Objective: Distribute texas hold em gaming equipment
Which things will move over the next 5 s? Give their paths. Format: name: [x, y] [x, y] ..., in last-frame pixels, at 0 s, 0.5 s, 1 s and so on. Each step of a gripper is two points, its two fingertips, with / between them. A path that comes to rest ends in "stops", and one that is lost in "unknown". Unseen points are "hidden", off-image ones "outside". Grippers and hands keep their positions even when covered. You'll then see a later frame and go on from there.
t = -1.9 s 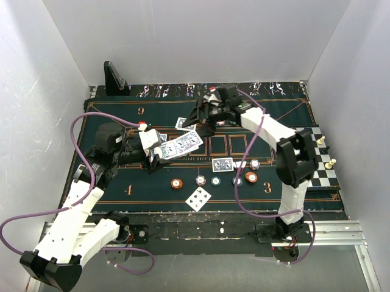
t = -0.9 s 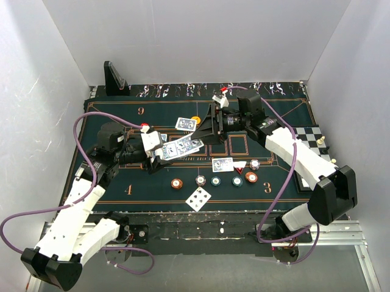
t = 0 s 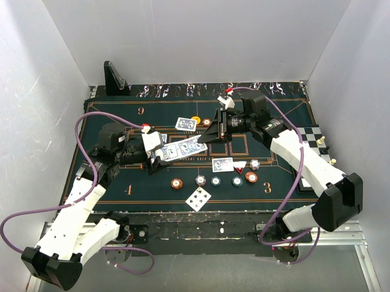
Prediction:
blue-backed playing card: [194, 145] [197, 144] [199, 140] [202, 119] [194, 114] [188, 117] [186, 120] [181, 124] stops
robot's right gripper: [198, 140]/[199, 141] [203, 139]/[203, 139] [207, 134]/[207, 134] [209, 115]/[209, 115] [203, 103]/[203, 103] [190, 114]/[190, 114] [194, 116]/[194, 116] [194, 111]/[202, 118] [207, 118]/[214, 127] [196, 136]/[202, 143] [189, 145]/[195, 152]

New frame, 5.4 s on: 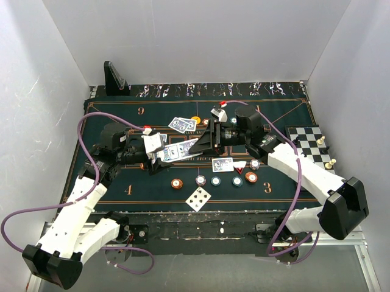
blue-backed playing card: [189, 148] [189, 149] [196, 147] [208, 143] [218, 152] [224, 160] [222, 162] stops
robot's right gripper: [189, 150]/[192, 154] [192, 152]/[194, 154] [200, 150]/[201, 151] [212, 146]/[212, 146] [230, 151]/[230, 151] [227, 160]/[227, 160] [227, 161]/[233, 166] [217, 129]/[226, 135] [187, 145]/[196, 150] [185, 146]/[189, 149] [187, 149]/[190, 153]

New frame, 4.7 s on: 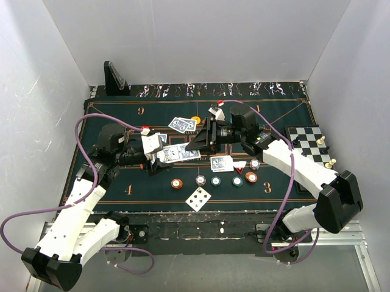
blue-backed red-suit card: [188, 151] [191, 153] [197, 156] [212, 147] [215, 138] [211, 133] hidden hidden hidden [189, 147] [189, 147]
robot's right gripper: [186, 148]/[189, 151] [191, 151]/[194, 154] [198, 153]/[200, 154] [212, 149]/[212, 149] [223, 129]/[223, 129] [209, 130]/[209, 130] [200, 130]/[200, 130] [185, 145]/[185, 145] [174, 152]/[186, 148] [184, 135]/[196, 134] [210, 127]/[222, 131]

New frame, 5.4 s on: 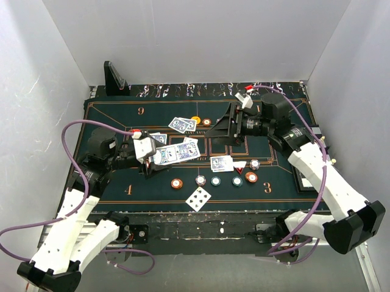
blue-backed red face card: [187, 151] [188, 150] [188, 150] [195, 150] [202, 149] [203, 146] [204, 144] [206, 142] [218, 116] [222, 114] hidden
robot's right gripper: [205, 135]/[212, 140] [185, 147]/[194, 151] [185, 150]/[190, 152] [192, 149]/[196, 151] [201, 148]/[203, 149] [204, 146]/[206, 146] [207, 144]/[208, 144] [211, 144]/[211, 144] [221, 120]/[221, 120] [224, 114]/[224, 114] [204, 123]/[204, 123]

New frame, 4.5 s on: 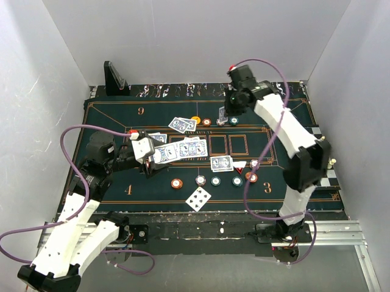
blue-backed playing card: [221, 163] [221, 163] [221, 163] [221, 163] [221, 163] [221, 163] [222, 166] [224, 172] stops
blue-backed red face card: [222, 114] hidden hidden hidden hidden [203, 141] stops
robot's right gripper: [224, 115]/[224, 115] [203, 125]/[203, 125] [196, 137]/[196, 137] [195, 149]/[201, 143] [194, 156]/[203, 151] [217, 150]/[224, 150] [220, 157]/[225, 157] [221, 151]/[230, 151] [218, 125]/[230, 129] [201, 140]/[209, 145] [188, 151]/[197, 157]

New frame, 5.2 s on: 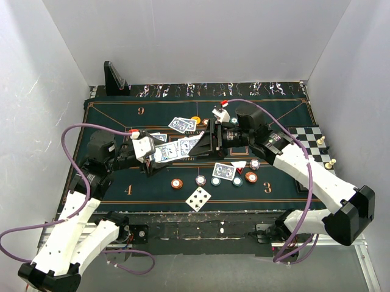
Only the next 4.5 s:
blue-backed black-suit card: [193, 147] [196, 147] [205, 144] [213, 137] [220, 130] [228, 127] [217, 134] [207, 142] [205, 146] [205, 146]
robot's right gripper: [189, 153]/[195, 157] [193, 154]/[195, 155] [202, 150]/[203, 151] [210, 142]/[210, 142] [219, 130]/[219, 130] [229, 122]/[229, 122] [220, 134]/[220, 134] [205, 144]/[205, 144] [197, 149]/[203, 146] [206, 126]/[219, 127]

